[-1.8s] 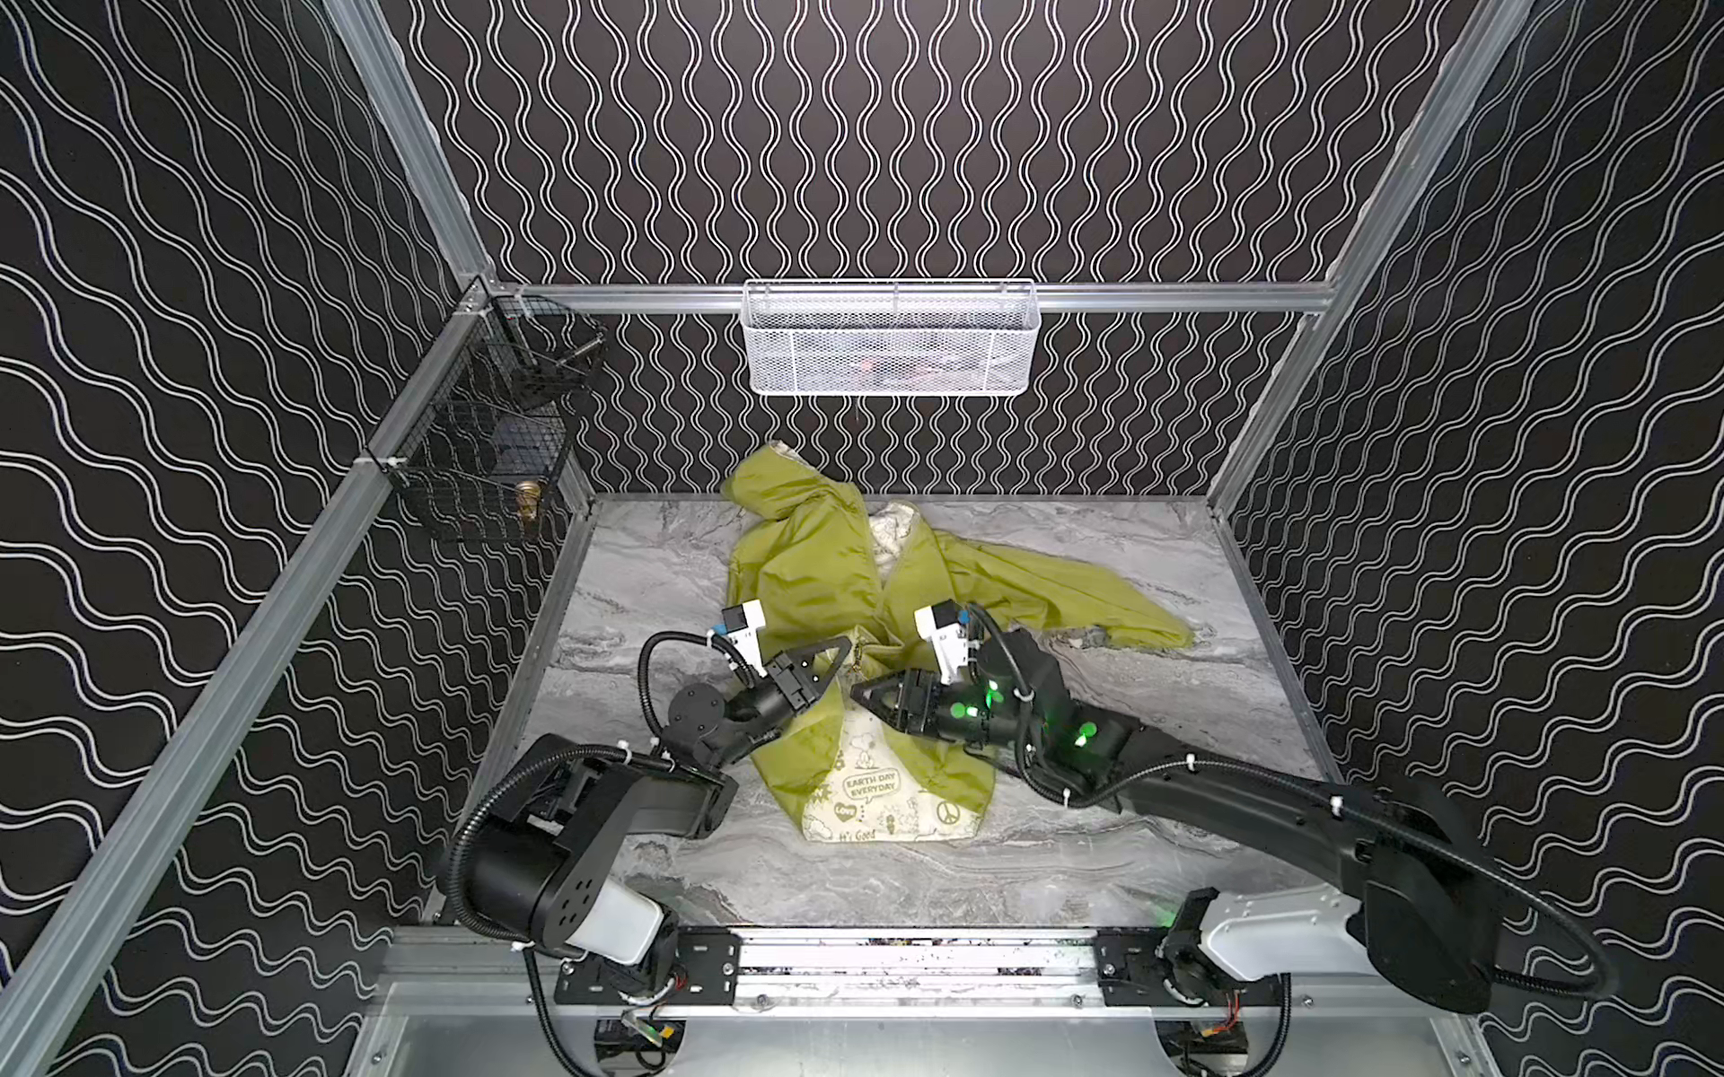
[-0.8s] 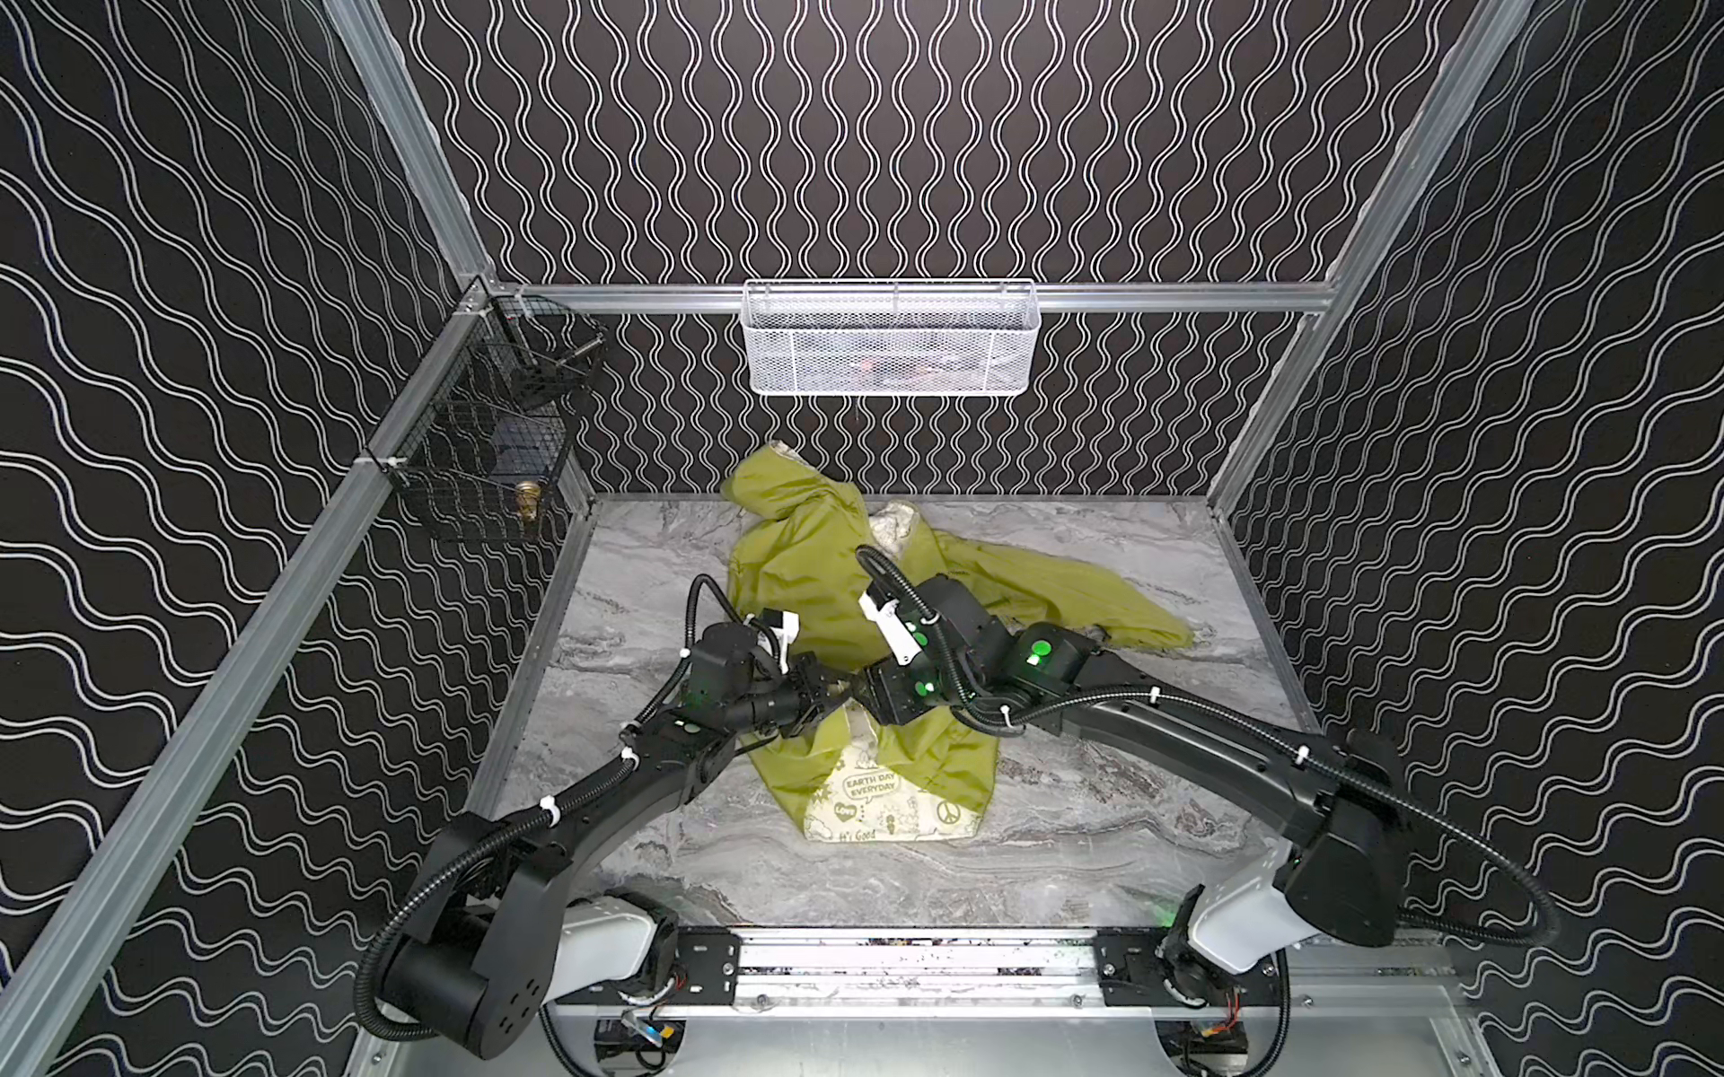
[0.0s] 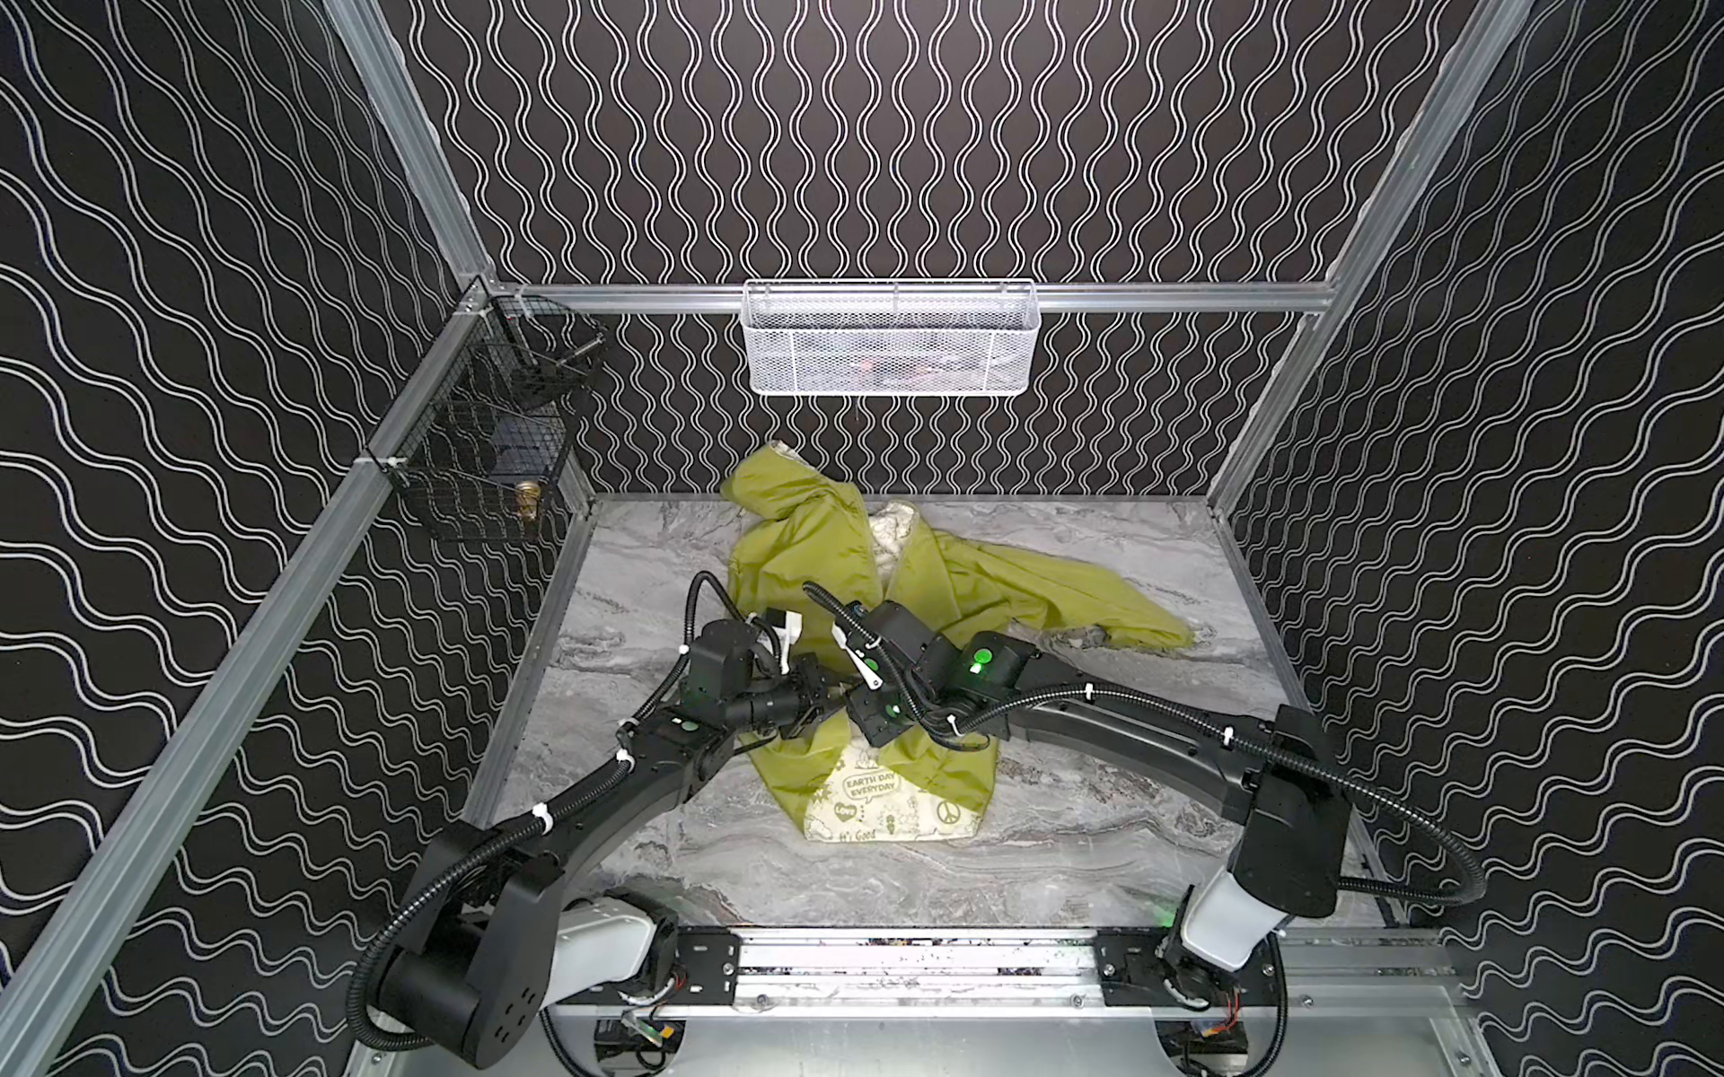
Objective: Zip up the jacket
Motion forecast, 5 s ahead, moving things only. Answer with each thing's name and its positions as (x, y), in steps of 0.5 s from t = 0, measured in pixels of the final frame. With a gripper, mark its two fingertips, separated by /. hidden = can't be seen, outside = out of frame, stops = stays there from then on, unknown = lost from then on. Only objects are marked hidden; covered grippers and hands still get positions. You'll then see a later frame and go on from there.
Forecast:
robot's left gripper: (862, 686)/(862, 685) (862, 686)/(862, 685) (862, 687)/(863, 686) (863, 687)/(863, 687) (863, 688)/(863, 688) (864, 689)/(864, 688) (864, 689)/(865, 689) (865, 690)/(865, 689) (848, 704)/(860, 692) (837, 719)/(850, 712) (859, 738)/(874, 738)

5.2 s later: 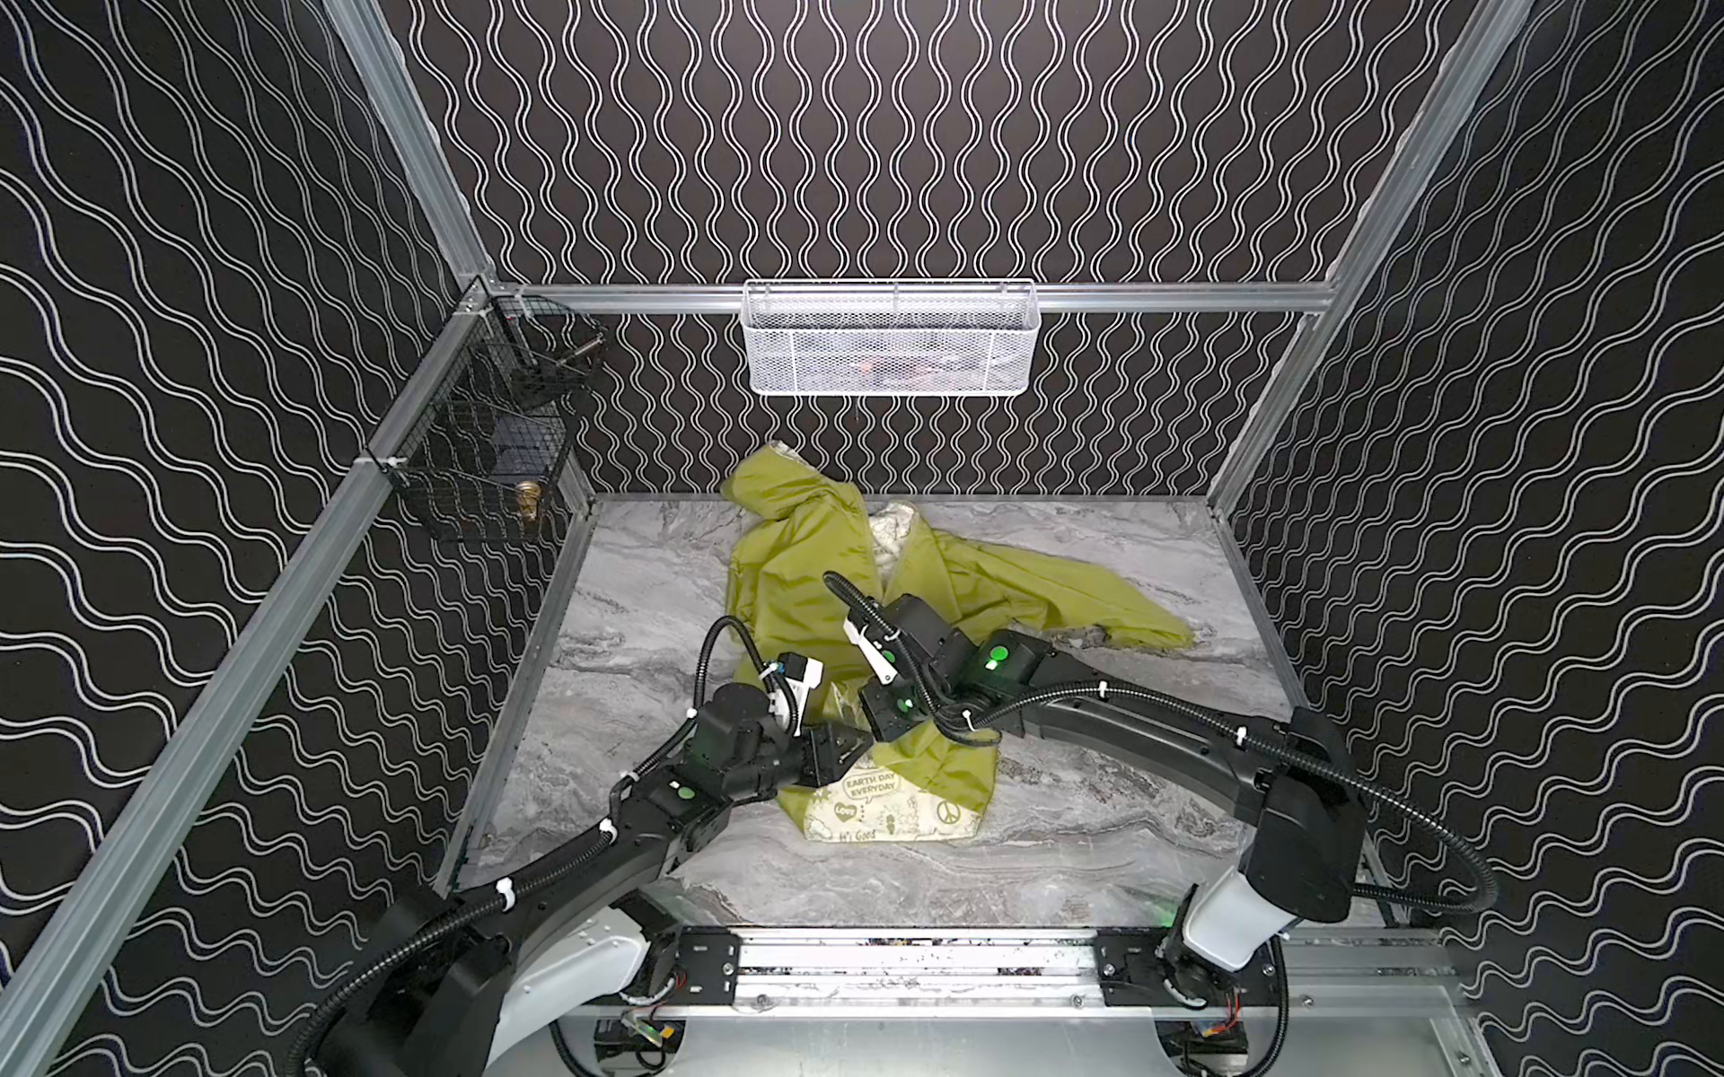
green jacket: (897, 641) (897, 641) (897, 641) (897, 641) (897, 641) (897, 641) (897, 641) (896, 641) (893, 644) (885, 647) (859, 653)
robot's left gripper: (857, 739)/(872, 739) (862, 730)/(873, 730) (868, 727)/(869, 727) (863, 730)/(863, 731) (860, 728)/(867, 728) (865, 719)/(868, 719) (856, 720)/(856, 720) (839, 708)/(840, 708) (834, 697)/(836, 697) (824, 691)/(825, 691) (801, 675)/(802, 675)
robot's right gripper: (870, 700)/(870, 699) (869, 701)/(869, 700) (871, 703)/(871, 702) (877, 697)/(878, 697) (879, 695)/(879, 695) (875, 701)/(875, 701) (875, 692)/(875, 691) (958, 682)/(995, 683) (970, 736)/(1000, 745) (943, 724)/(966, 734) (851, 718)/(871, 725)

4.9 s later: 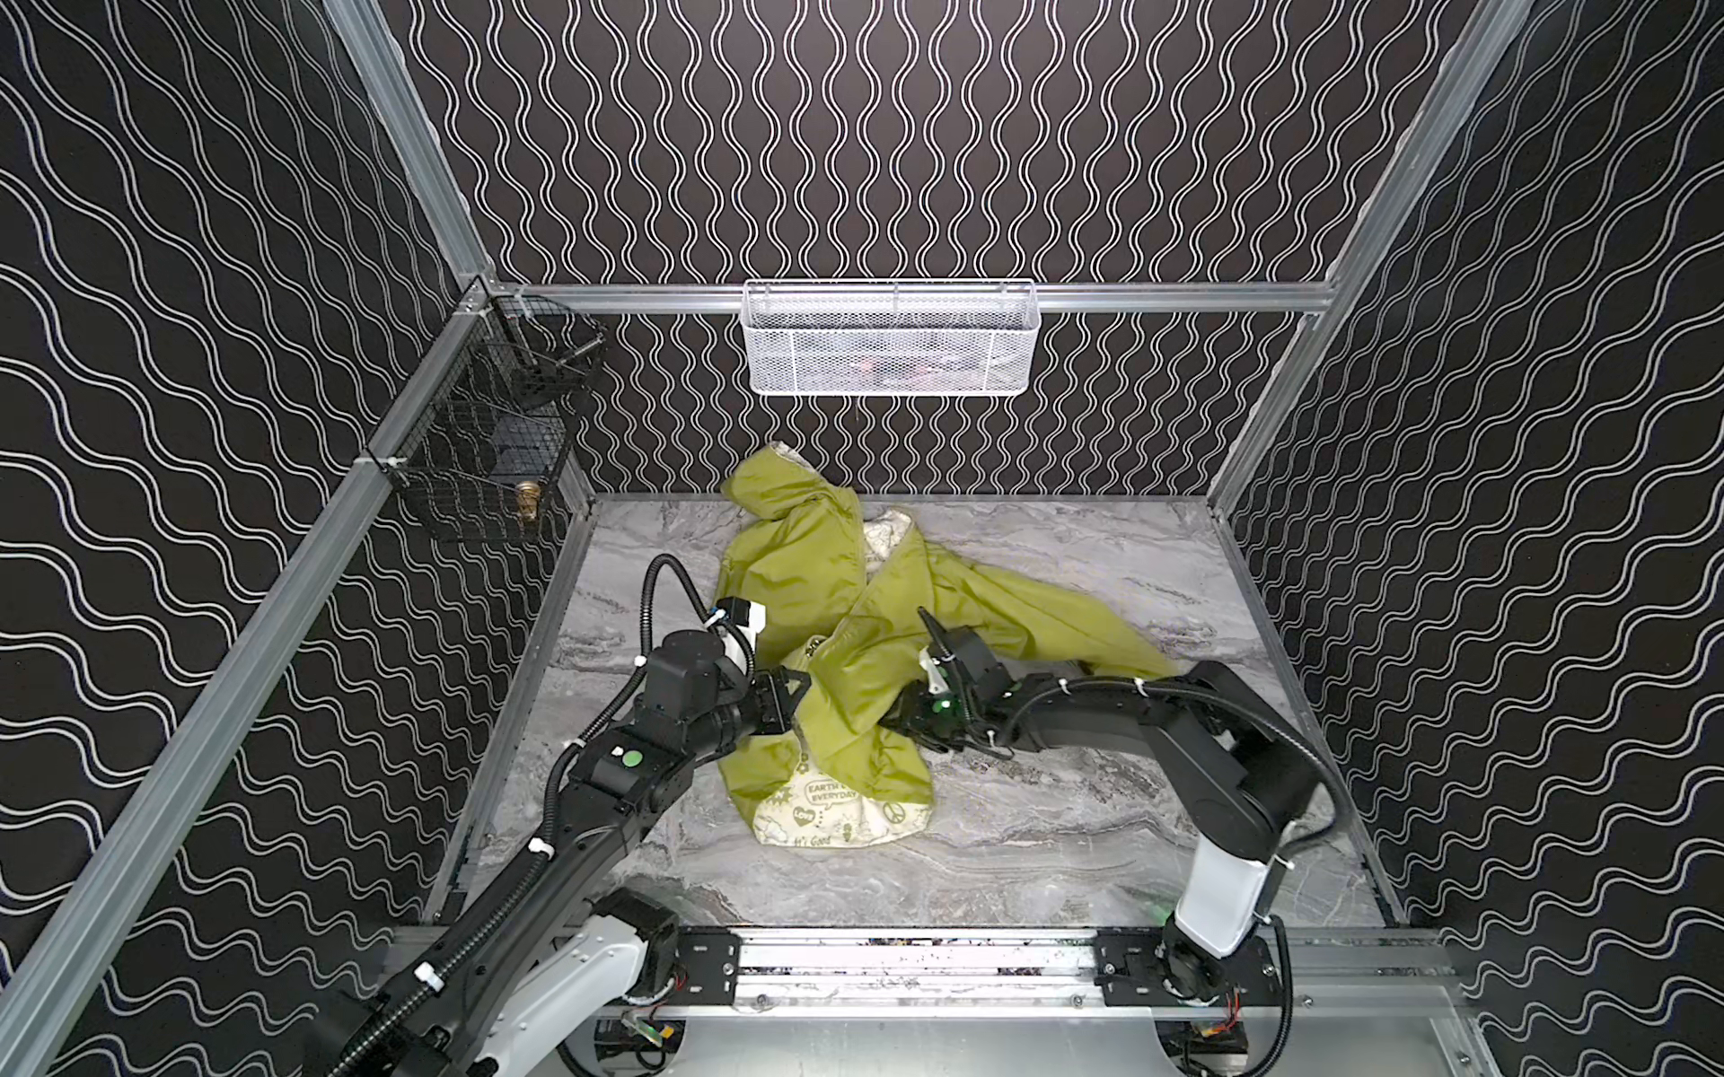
green jacket: (867, 652) (827, 657) (825, 662) (816, 660) (783, 647) (750, 635) (747, 645) (754, 652) (767, 657) (828, 668) (909, 683)
robot's left gripper: (807, 679)/(808, 679) (776, 658)/(777, 658) (745, 657)/(745, 656) (710, 642)/(711, 641) (700, 619)/(702, 618) (703, 619)/(704, 618) (699, 629)/(700, 629) (705, 649)/(706, 649) (708, 657)/(709, 656) (727, 658)/(728, 657) (814, 654)/(815, 654)
robot's right gripper: (879, 722)/(899, 730) (799, 675)/(829, 686) (1003, 658)/(1045, 676) (982, 697)/(1018, 710) (813, 719)/(845, 728) (691, 701)/(719, 716) (812, 642)/(841, 656) (867, 619)/(895, 635) (863, 615)/(863, 615) (954, 644)/(954, 645) (1048, 696)/(1049, 697)

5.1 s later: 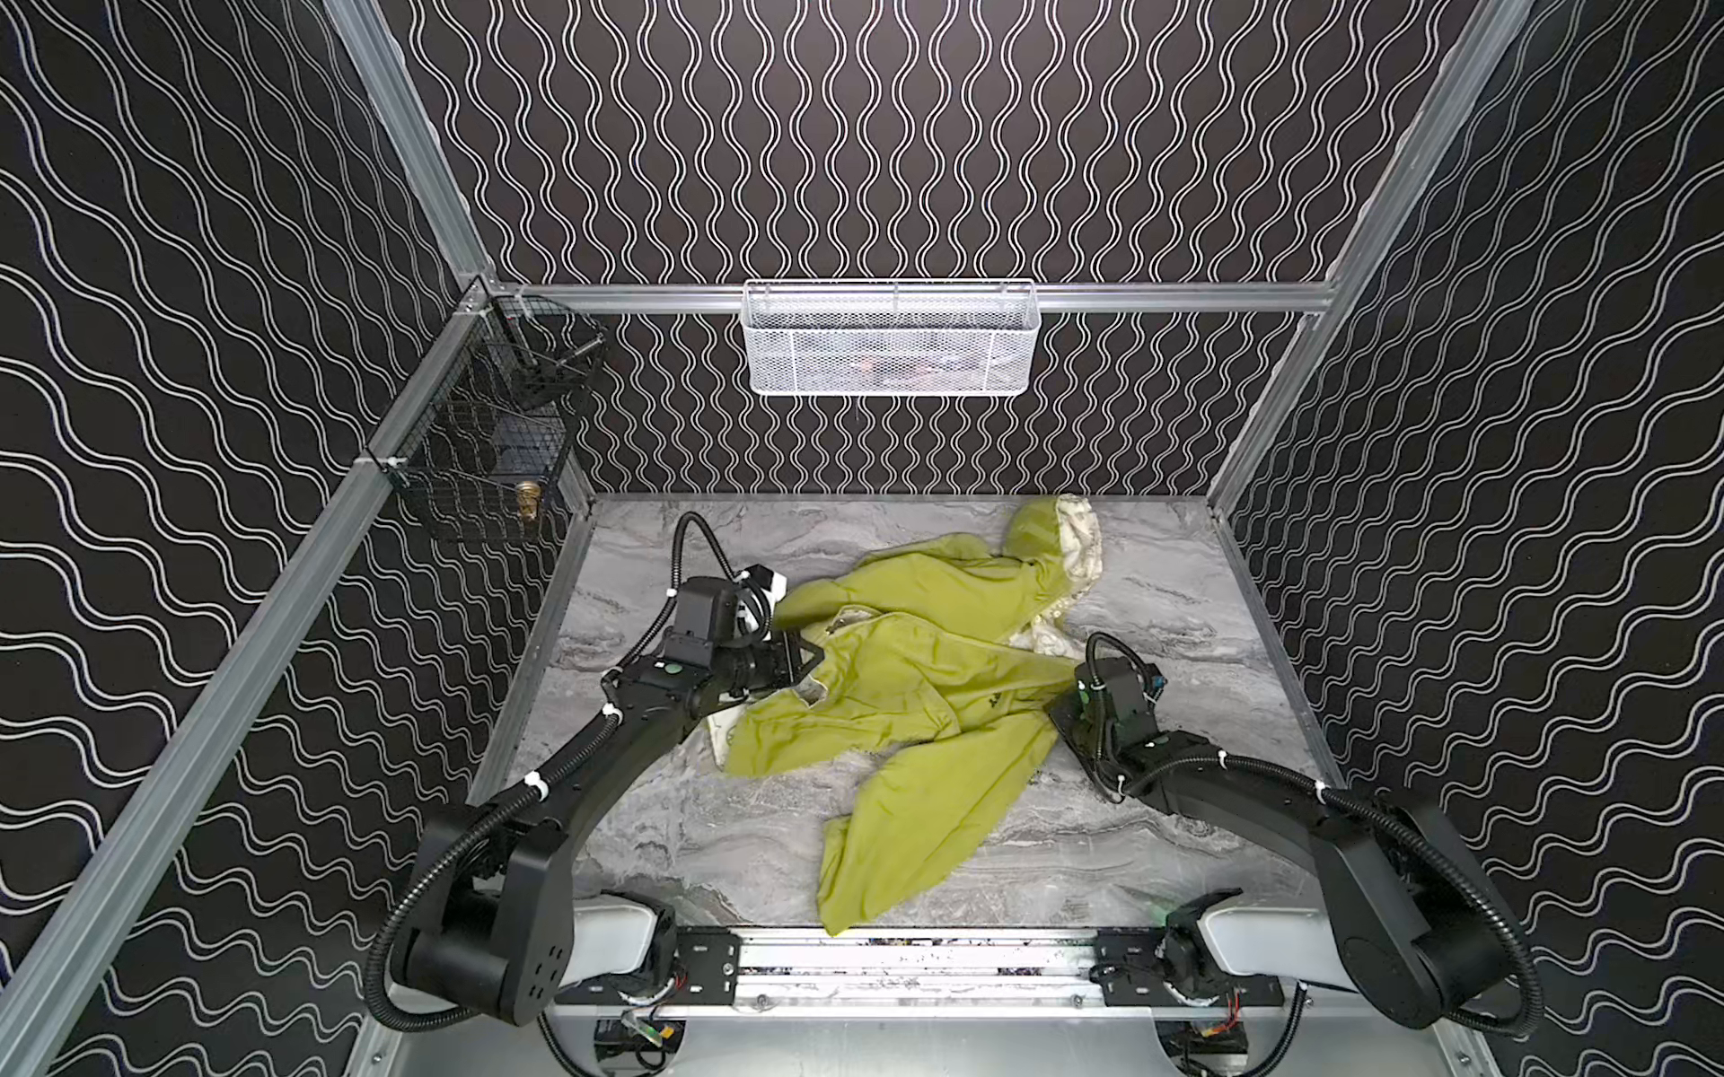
green jacket: (927, 687) (932, 689) (932, 688) (932, 681) (903, 664) (880, 657) (874, 661) (873, 662) (874, 662) (878, 660) (923, 667)
robot's left gripper: (820, 654)/(821, 653) (813, 641)/(814, 641) (812, 630)/(813, 629) (809, 631)/(810, 630) (810, 615)/(812, 615) (794, 611)/(795, 611) (771, 622)/(772, 622) (770, 626)/(771, 625) (768, 625)/(769, 624) (738, 635)/(739, 635) (735, 631)/(736, 631)
robot's right gripper: (1058, 705)/(1060, 707) (1057, 699)/(1096, 728) (861, 824)/(915, 812) (846, 852)/(870, 844) (801, 749)/(801, 749) (735, 712)/(747, 715) (883, 625)/(919, 632) (1018, 585)/(1058, 607) (1032, 572)/(1032, 572) (1091, 540)/(1091, 540) (1150, 526)/(1150, 526)

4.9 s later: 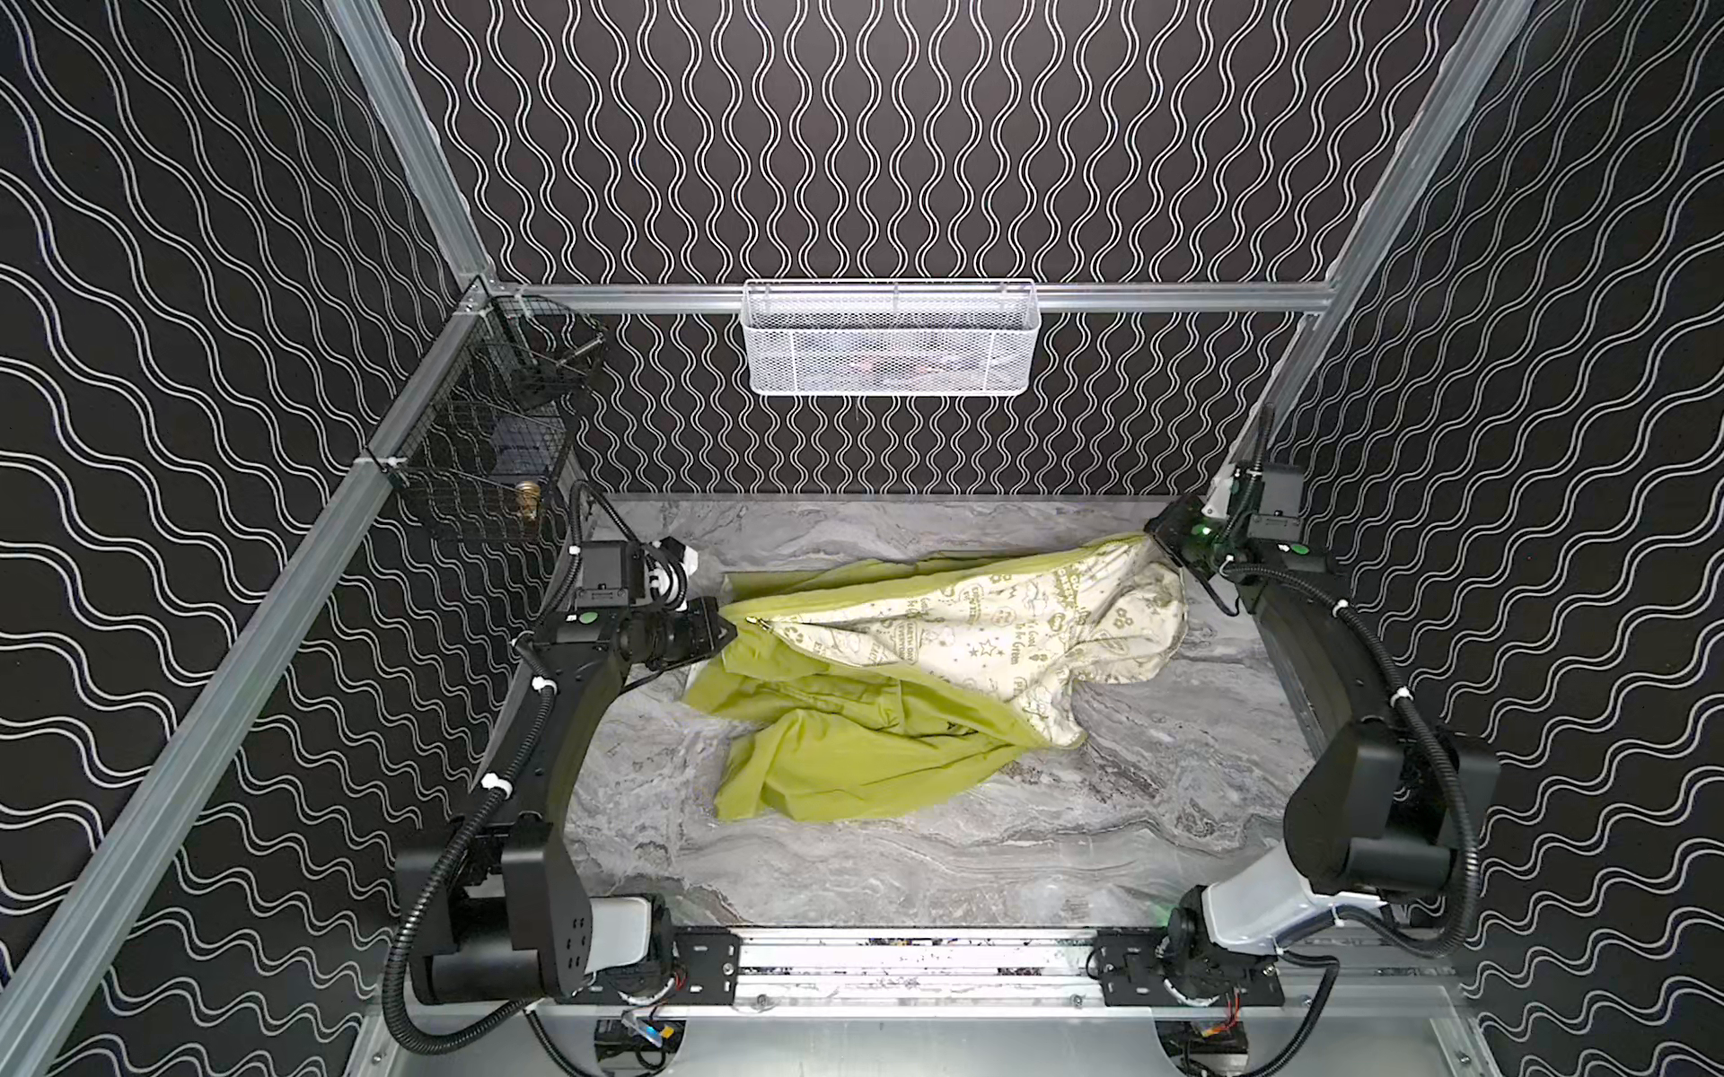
robot's right gripper: (1151, 524)/(1151, 524) (1115, 572)/(1117, 574) (1124, 550)/(1152, 576) (1136, 595)/(1187, 638) (1082, 720)/(1099, 734) (1058, 750)/(1076, 768) (1075, 713)/(1076, 714) (1131, 668)/(1131, 669) (1108, 636)/(1109, 636) (1081, 609)/(1096, 620) (1094, 566)/(1127, 591)

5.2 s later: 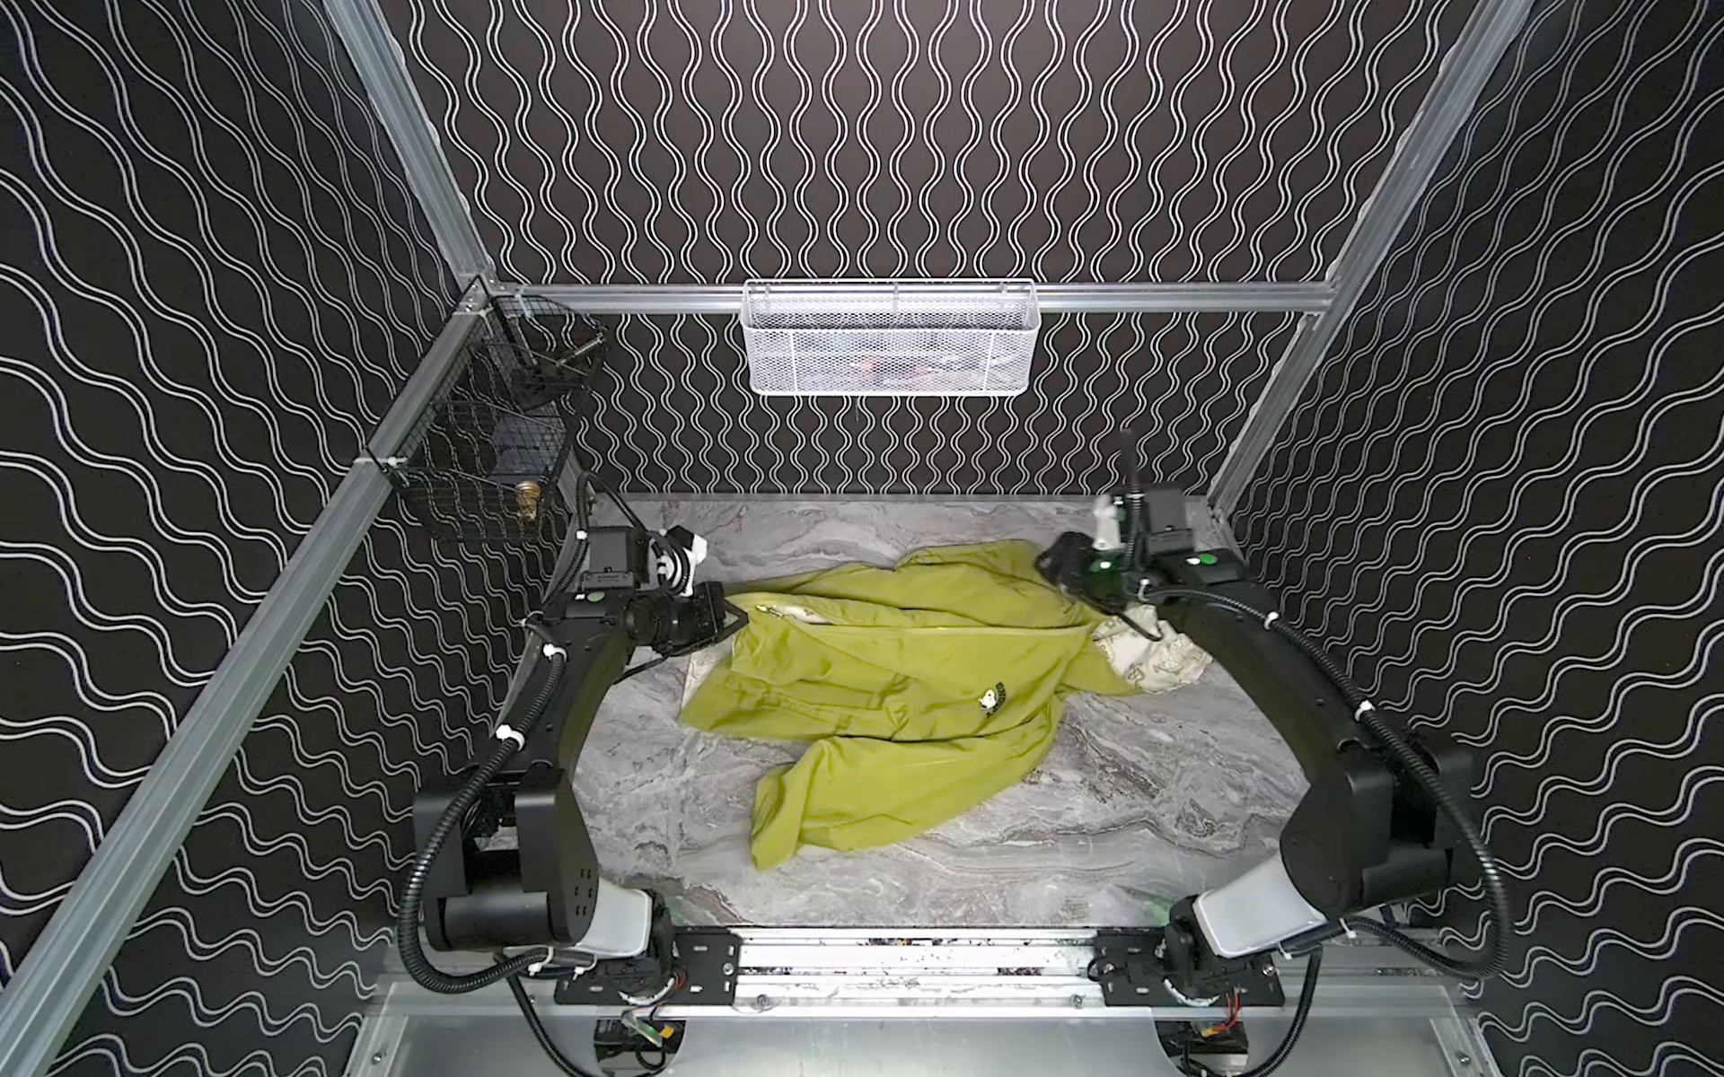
robot's right gripper: (1033, 565)/(1065, 580) (807, 617)/(830, 619) (773, 625)/(796, 628) (774, 627)/(799, 629) (780, 618)/(804, 620) (776, 615)/(793, 617) (774, 615)/(784, 616) (771, 615)/(781, 616) (778, 616)/(778, 616) stops

